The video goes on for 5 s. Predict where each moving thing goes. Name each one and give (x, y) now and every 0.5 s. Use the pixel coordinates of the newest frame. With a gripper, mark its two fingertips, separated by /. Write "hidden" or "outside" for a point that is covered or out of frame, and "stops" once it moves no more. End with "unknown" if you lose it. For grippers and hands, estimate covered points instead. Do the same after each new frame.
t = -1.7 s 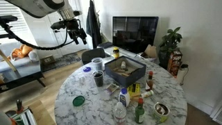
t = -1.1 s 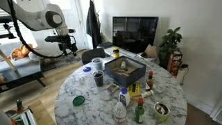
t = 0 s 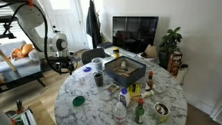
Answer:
clear plastic cup: (81, 78) (81, 78) (81, 78) (81, 78) (81, 78) (81, 78) (80, 78) (80, 77) (82, 78) (81, 82) (81, 85)
gripper: (71, 75)/(62, 74) (77, 76)/(67, 78) (81, 73)/(72, 76) (83, 72)/(75, 76) (83, 73)/(76, 77) (83, 73)/(77, 77) (82, 74)/(79, 77) (83, 75)/(82, 76) (84, 79)/(84, 79) (83, 83)/(83, 83) (83, 85)/(83, 85)

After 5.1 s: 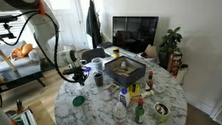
gripper: (84, 85)/(82, 85) (87, 81)/(80, 82) (88, 71)/(79, 74) (92, 68)/(83, 71) (96, 70)/(91, 70) (96, 74)/(91, 74) (99, 74)/(95, 73) (99, 76)/(96, 75) (98, 77)/(95, 77) (97, 80)/(95, 79) (97, 79)/(97, 79)

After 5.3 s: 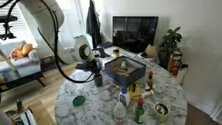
gripper: (98, 76)/(98, 76) (98, 72)/(97, 72) (86, 71)/(86, 71) (76, 78)/(76, 78) (76, 81)/(75, 80) (78, 83)/(77, 83) (80, 83)/(79, 82) (80, 82)/(79, 82) (81, 83)/(78, 82) (83, 82)/(76, 79) (84, 81)/(76, 78)

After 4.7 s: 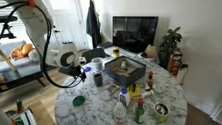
gripper: (84, 81)/(76, 79) (84, 81)/(76, 78) (89, 71)/(81, 69) (93, 68)/(87, 68) (95, 73)/(91, 73) (97, 75)/(93, 75) (99, 76)/(95, 76) (98, 78)/(95, 78) (98, 79)/(96, 79) (97, 77)/(97, 77) (98, 76)/(98, 76)

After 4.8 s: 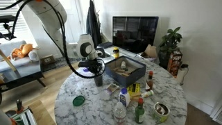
gripper: (97, 77)/(97, 77) (99, 73)/(99, 73) (98, 72)/(98, 72) (98, 75)/(97, 75) (98, 77)/(97, 77) (99, 78)/(95, 78) (98, 79)/(97, 79) (99, 77)/(98, 77) (98, 74)/(97, 74) (94, 70)/(93, 70) (81, 72)/(80, 72)

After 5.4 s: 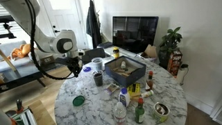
gripper: (77, 77)/(76, 77) (79, 80)/(78, 80) (80, 83)/(79, 83) (80, 84)/(79, 83) (81, 83)/(80, 83) (81, 83)/(79, 82) (82, 83)/(79, 82) (82, 83)/(78, 81) (84, 81)/(76, 78) (83, 84)/(75, 80) (82, 88)/(75, 84)

